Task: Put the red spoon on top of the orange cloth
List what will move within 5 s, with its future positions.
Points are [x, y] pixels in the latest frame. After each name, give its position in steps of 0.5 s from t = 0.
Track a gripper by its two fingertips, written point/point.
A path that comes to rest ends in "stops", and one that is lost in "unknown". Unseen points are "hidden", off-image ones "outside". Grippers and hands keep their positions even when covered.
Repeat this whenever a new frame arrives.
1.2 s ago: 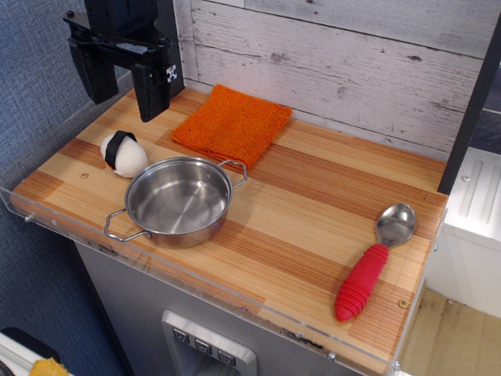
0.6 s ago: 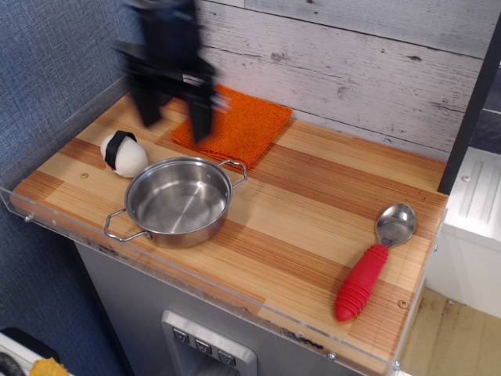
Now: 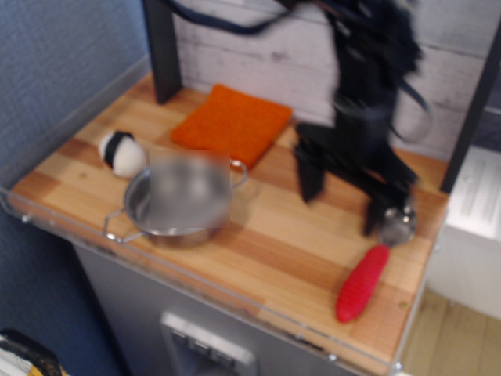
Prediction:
red-handled metal spoon: [375, 262] [375, 262] [380, 263] [378, 267] [315, 192] [241, 116] [178, 118] [187, 117] [203, 114] [213, 121] [217, 125]
black robot gripper: [310, 201]/[371, 234] [345, 257]/[405, 290] [360, 262]/[399, 286] [359, 268]/[385, 288] [303, 190]/[326, 208] [235, 113]/[256, 127] [164, 119]/[186, 129] [174, 117]/[194, 127] [189, 115]/[209, 124] [195, 109]/[222, 121] [192, 92]/[230, 109]

